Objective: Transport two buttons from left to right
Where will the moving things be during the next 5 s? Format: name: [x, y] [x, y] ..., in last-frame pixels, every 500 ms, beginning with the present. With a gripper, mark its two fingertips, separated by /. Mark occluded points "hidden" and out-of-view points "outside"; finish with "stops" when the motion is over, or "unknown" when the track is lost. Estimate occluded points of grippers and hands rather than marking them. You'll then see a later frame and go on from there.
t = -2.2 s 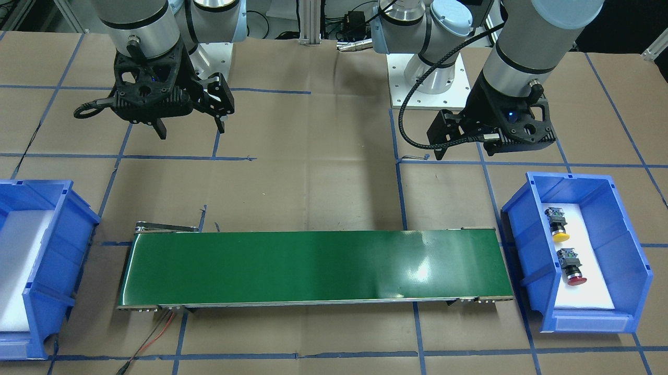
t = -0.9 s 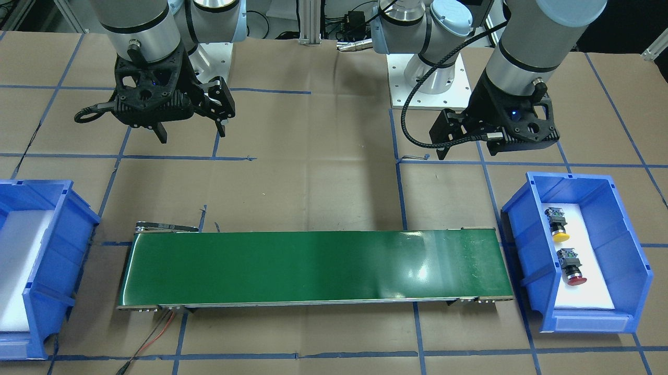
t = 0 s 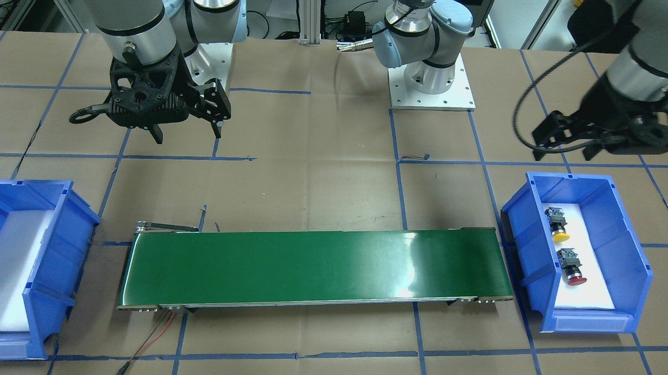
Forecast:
yellow push button: [557, 224] [557, 224] [557, 224] [557, 224] [557, 224] [557, 224] [557, 224] [557, 224] [557, 223] [556, 222] [571, 215]
robot's left gripper: [579, 157]/[534, 157] [632, 157]/[589, 157] [638, 171]/[597, 171] [631, 197]/[591, 197] [614, 210]/[576, 211] [598, 224]/[562, 224] [585, 230]/[551, 230] [571, 228]/[539, 228] [570, 227]/[539, 226] [558, 226]/[542, 226] [572, 219]/[558, 219]

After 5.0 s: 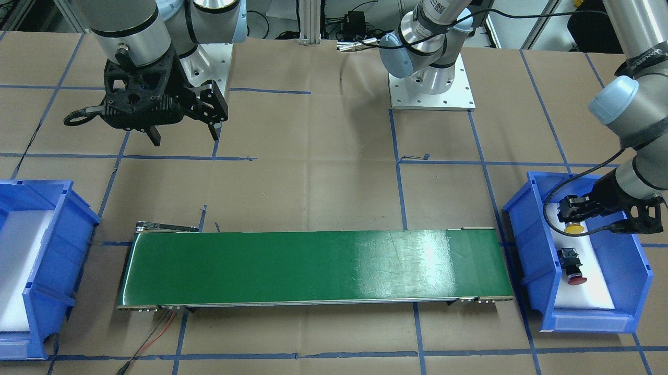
yellow push button: [571, 215] [590, 202] [599, 196] [540, 217] [486, 238] [432, 259] [428, 257] [420, 258] [412, 258] [402, 259] [392, 259]
robot's left gripper: [572, 219]/[558, 219] [603, 200]/[586, 200] [604, 200]/[587, 201] [544, 219]/[526, 221] [476, 244]/[458, 247] [443, 261]/[426, 262] [442, 257]/[424, 257] [480, 251]/[438, 254] [528, 228]/[483, 233] [599, 221]/[554, 223] [633, 214]/[592, 215]

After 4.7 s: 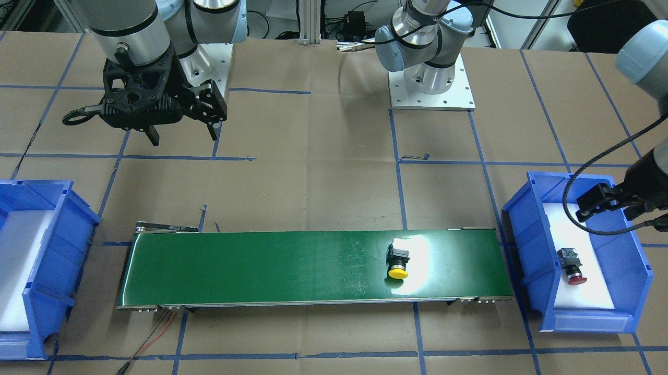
yellow push button: [398, 259] [388, 259] [379, 259] [369, 260] [359, 260] [349, 260] [339, 260] [329, 260] [319, 261] [309, 261] [299, 261]
red push button: [571, 267] [571, 267] [571, 267] [571, 267] [571, 267] [578, 259] [589, 245] [601, 232] [578, 229] [535, 231] [499, 238]
robot's left gripper: [625, 216]/[581, 218] [623, 219]/[584, 219] [600, 235]/[563, 236] [588, 258]/[552, 258] [590, 264]/[554, 265] [578, 266]/[562, 267] [586, 262]/[570, 262] [609, 238]/[591, 238] [609, 219]/[590, 219] [553, 223]/[534, 223] [507, 235]/[489, 237]

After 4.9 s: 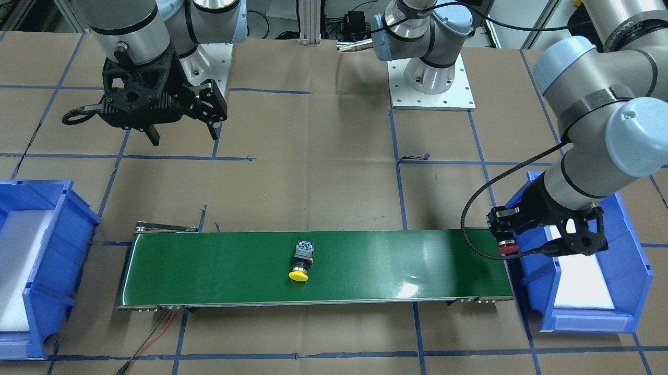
yellow push button: [302, 261] [291, 261] [280, 262] [270, 262] [259, 262] [248, 262] [237, 262] [226, 262] [217, 263] [208, 263] [199, 263]
red push button: [504, 232] [487, 252] [473, 267] [467, 267] [462, 268] [453, 268] [442, 268] [432, 268] [423, 269] [414, 269] [404, 269]
robot's left gripper: [515, 230]/[496, 232] [494, 251]/[476, 253] [484, 264]/[466, 266] [484, 263]/[467, 265] [507, 253]/[467, 259] [515, 219]/[470, 223] [499, 178]/[450, 178] [490, 159]/[442, 158] [484, 158]/[436, 157] stops
robot's right gripper: [214, 137]/[160, 141] [213, 137]/[160, 141] [213, 137]/[159, 141] [213, 137]/[159, 141] [213, 137]/[160, 141] [213, 137]/[160, 141] [214, 138]/[161, 142] [214, 172]/[160, 177] [214, 224]/[164, 227] [216, 247]/[171, 250] [221, 253]/[179, 254]

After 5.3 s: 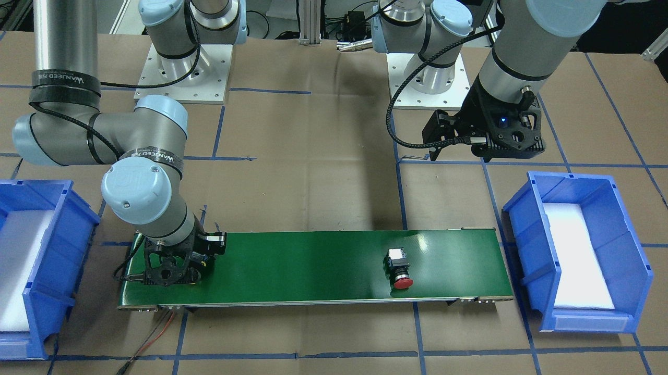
yellow push button: [193, 264] [142, 266] hidden hidden hidden [25, 233] [30, 233] [34, 234] stops
red push button: [399, 269] [389, 269] [378, 269] [367, 270] [357, 270] [347, 270] [337, 270] [328, 270] [318, 270] [308, 271] [298, 271]
robot's right gripper: [213, 254]/[185, 255] [171, 258]/[149, 257] [42, 247]/[15, 247] [3, 233]/outside [25, 229]/[4, 231] [44, 227]/[26, 229] [52, 228]/[34, 230] [52, 226]/[13, 229] [16, 206]/outside [19, 179]/outside [109, 183]/[52, 180]

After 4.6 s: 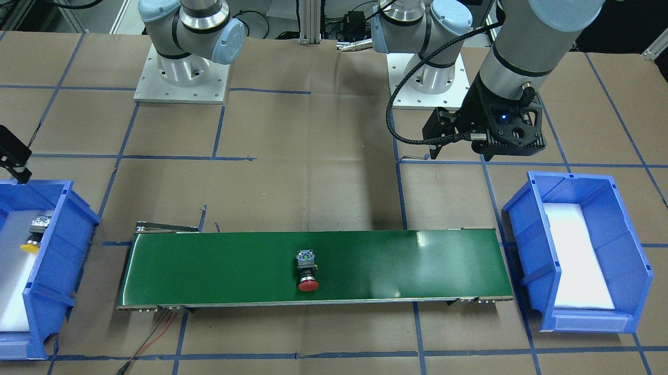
red push button: [307, 271] [297, 271] [289, 271] [281, 271] [270, 271] [260, 271] [251, 271] [241, 272] [233, 272] [224, 273] [216, 273]
robot's right gripper: [25, 179]/outside [123, 182]/[67, 179] [177, 180]/[123, 177] [181, 185]/[128, 182] [181, 189]/[129, 186] [183, 192]/[130, 190] [192, 209]/[143, 207] [221, 237]/[173, 235] [235, 254]/[190, 253] [236, 258]/[194, 256] [234, 260]/[193, 258]

